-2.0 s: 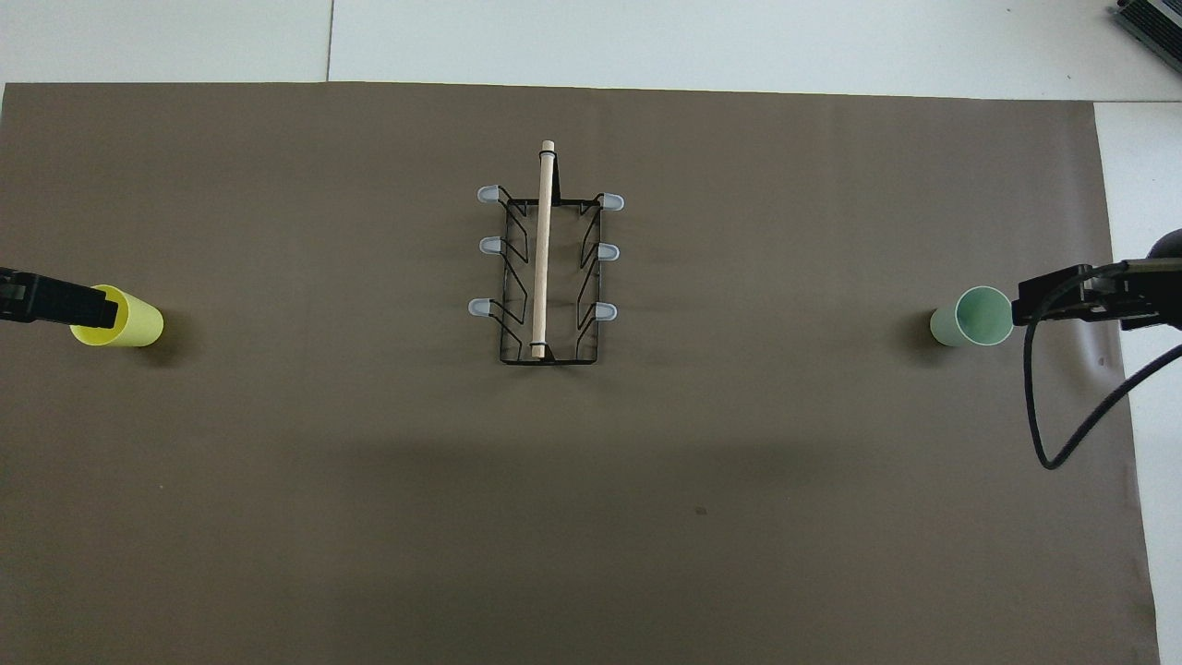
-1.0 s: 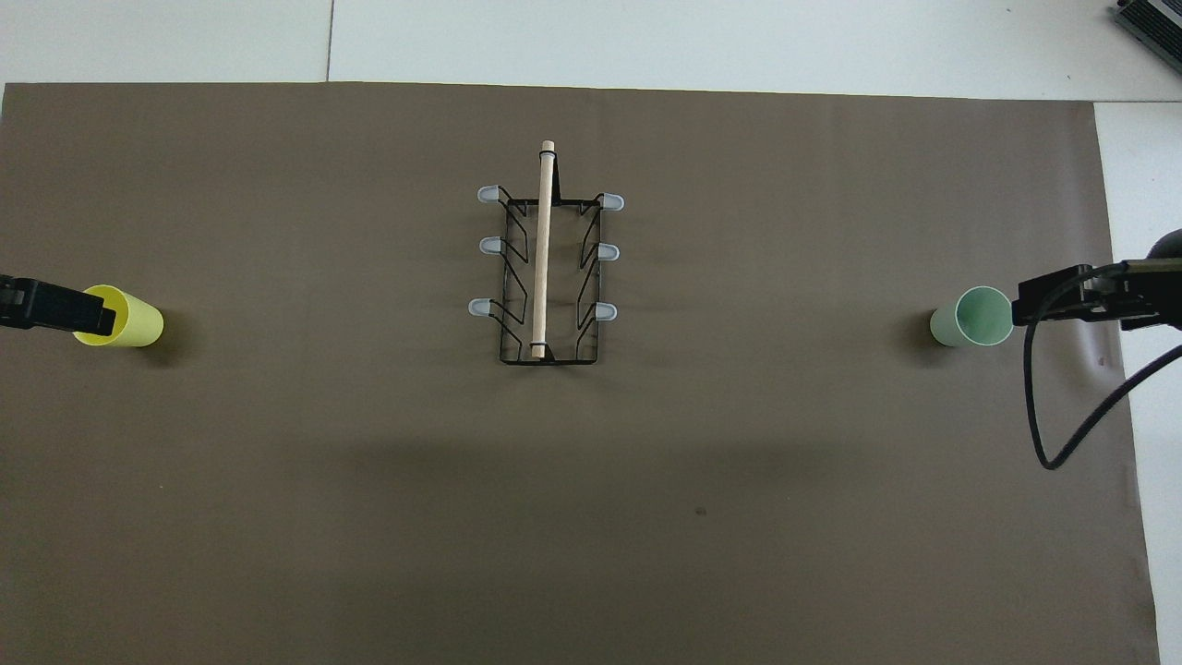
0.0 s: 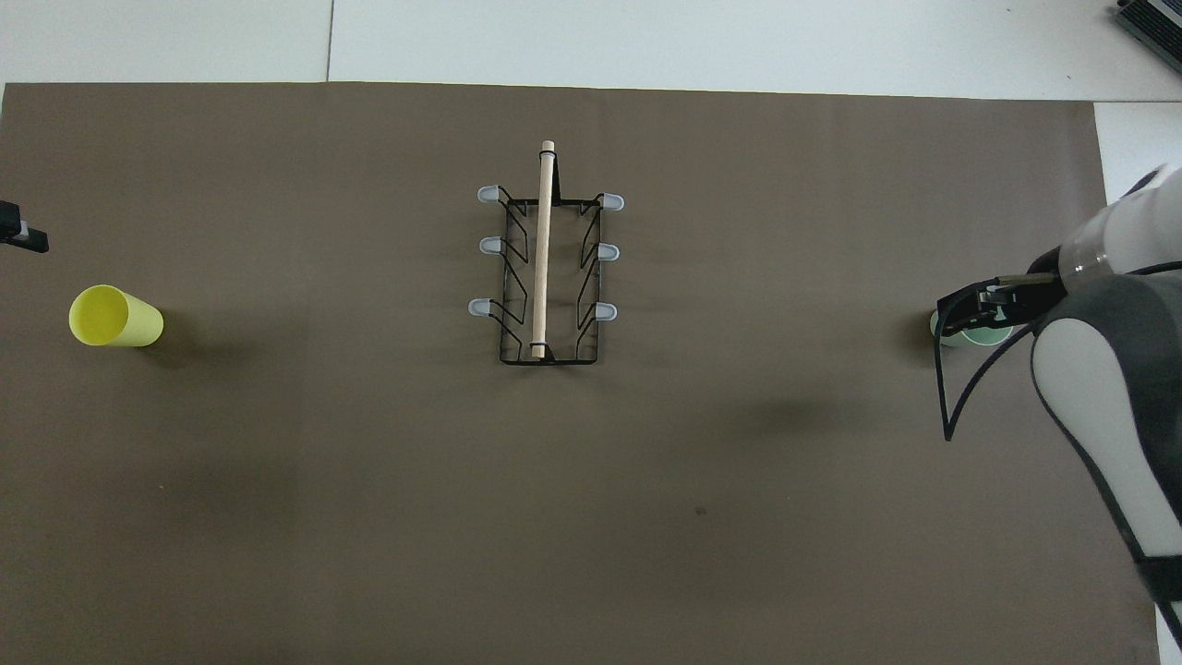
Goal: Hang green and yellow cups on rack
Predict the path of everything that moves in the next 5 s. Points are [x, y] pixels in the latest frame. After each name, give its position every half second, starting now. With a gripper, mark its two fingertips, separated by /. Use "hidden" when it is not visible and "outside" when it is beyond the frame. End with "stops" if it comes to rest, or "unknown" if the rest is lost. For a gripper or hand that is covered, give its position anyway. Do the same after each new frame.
yellow cup: [116, 316] [116, 316] [116, 316] [116, 316] [116, 316] [116, 316] [116, 316] [116, 315] [113, 309] [102, 295] [81, 279]
pale green cup: [973, 318] hidden hidden [973, 318] [973, 318] [973, 318] [977, 311] [982, 310] [990, 305] hidden [891, 280]
robot's left gripper: [39, 242]/outside [19, 270]/outside [20, 292]/outside [29, 322]/[33, 391] [25, 328]/[54, 385] [64, 336]/[101, 383] [96, 325]/[139, 366] [105, 311]/[151, 350] [118, 297]/[166, 335] [120, 288]/[155, 316] [85, 258]/[122, 291]
robot's right gripper: [1032, 327]/[947, 327] [997, 301]/[926, 335] [981, 282]/[945, 345] [928, 275]/[932, 342] [925, 281]/[940, 344] [936, 291]/[949, 354] [961, 276]/[975, 339] [965, 287]/[976, 334] [966, 279]/[968, 329] [972, 276]/[957, 329] [913, 272]/[883, 321]

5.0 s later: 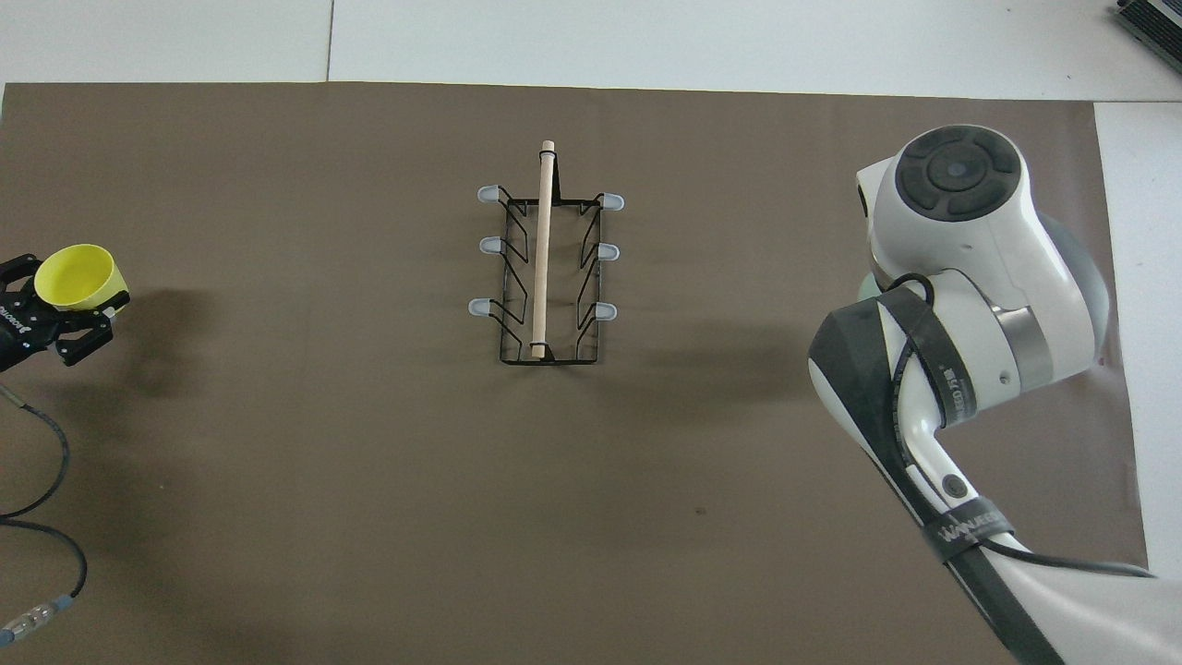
yellow cup: [81, 279] [58, 270] [111, 263] [176, 256] [222, 249] [241, 233] [267, 217] [271, 224] [283, 239] [315, 266] [357, 282]
pale green cup: [894, 281] [824, 258] [767, 228] [690, 261] [632, 287] [610, 298] [609, 301] [609, 309] [599, 310] stops
robot's left gripper: [86, 259]/[123, 291] [65, 240]/[98, 286] [115, 233]/[130, 287] [186, 226]/[180, 281] [223, 214]/[207, 267] [225, 193]/[207, 247] [248, 180]/[230, 235] [304, 201]/[284, 257] [306, 212]/[290, 271] [327, 243]/[306, 302] [404, 246]/[380, 299]
robot's right gripper: [916, 273]/[887, 323] [828, 229]/[788, 271] [779, 204]/[744, 235] [724, 235]/[700, 266] [639, 274]/[613, 305] [624, 274]/[599, 307] [621, 280]/[596, 315] [629, 281]/[596, 327] [704, 250]/[659, 301] [859, 221]/[819, 288] [979, 200]/[948, 277]

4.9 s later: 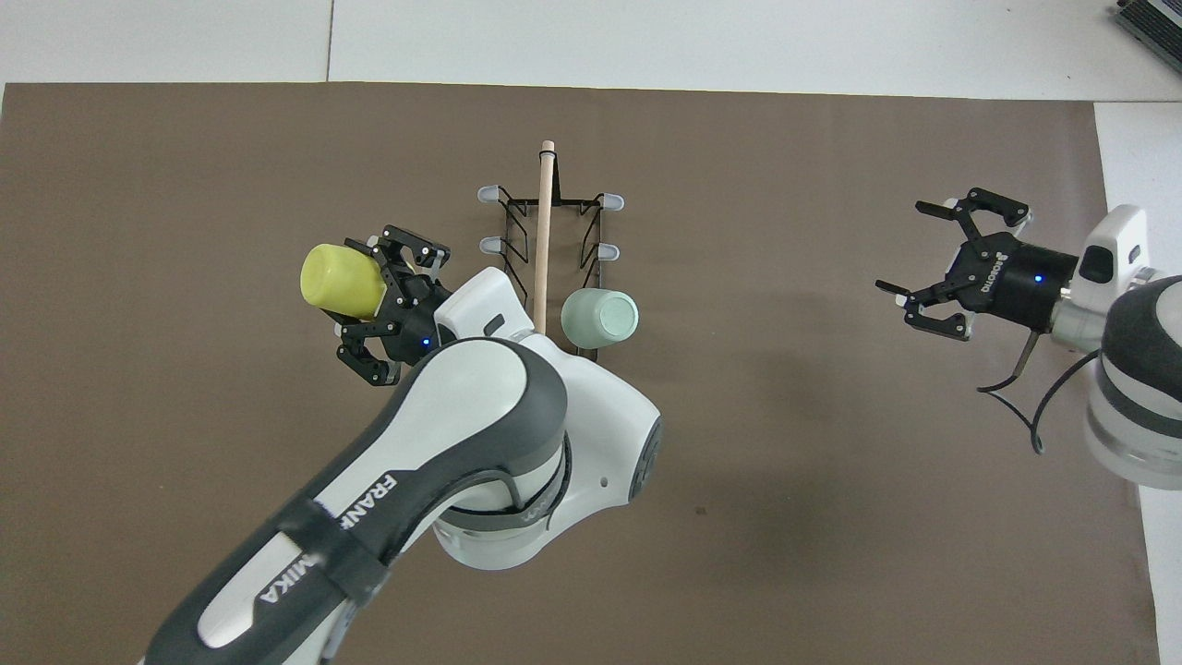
yellow cup: [343, 281] [422, 288] [452, 303] [458, 311] [464, 314] [482, 317] [484, 322] [490, 319] hidden hidden [491, 318]
robot's left gripper: [389, 243]/[366, 297] [443, 257]/[415, 308] [459, 273]/[429, 320] [464, 276]/[435, 323] [466, 279]/[437, 326] [471, 282]/[439, 334] [478, 282]/[440, 344] [469, 283]/[433, 352] [446, 247]/[401, 316] [430, 241]/[369, 296] [424, 252]/[347, 285]
robot's right gripper: [964, 202]/[932, 278] [1014, 207]/[971, 277] [1055, 226]/[979, 268] [1116, 278]/[1023, 283] outside/[1151, 348] outside/[1117, 396] outside/[1096, 354] [1128, 346]/[1033, 344] [1116, 351]/[1020, 348] outside/[1082, 362] outside/[1099, 368]

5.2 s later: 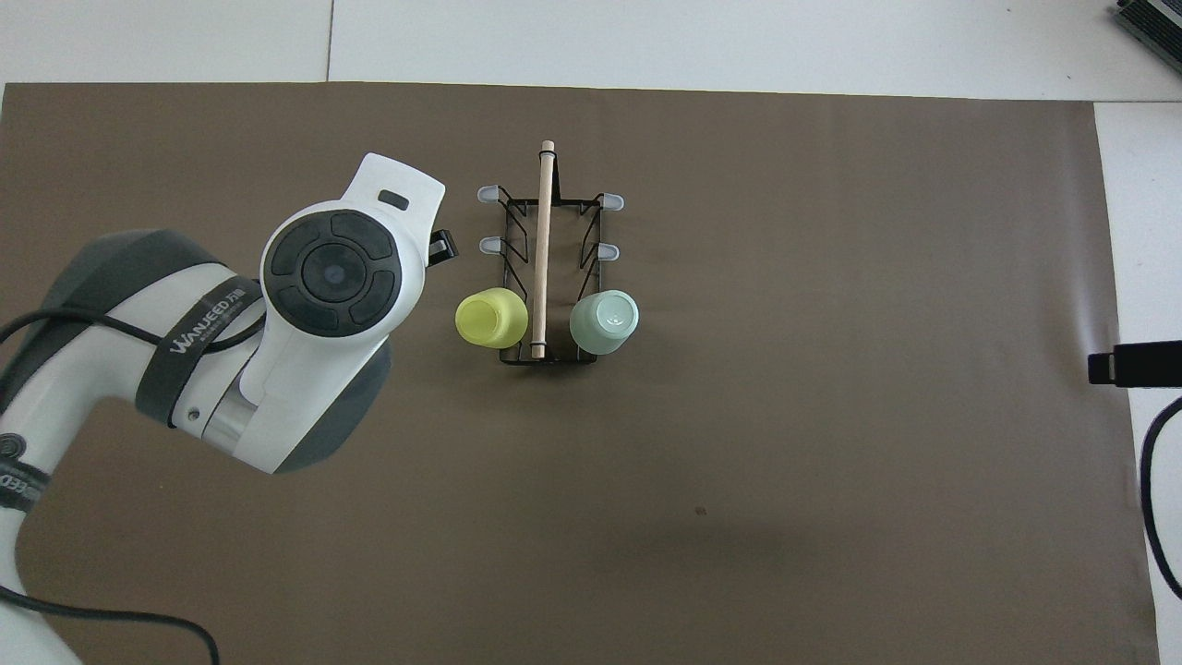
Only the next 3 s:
robot's left gripper: [416, 254]/[336, 281] [362, 268]/[276, 280] [289, 313]/[199, 308] [214, 320]/[116, 308] [180, 325]/[79, 312] [166, 334]/[65, 320] [137, 331]/[34, 316]
robot's right gripper: outside/[1099, 368] outside/[1099, 368] outside/[1099, 368] outside/[1109, 361] outside/[1082, 336] outside/[1080, 338] outside/[1089, 332]

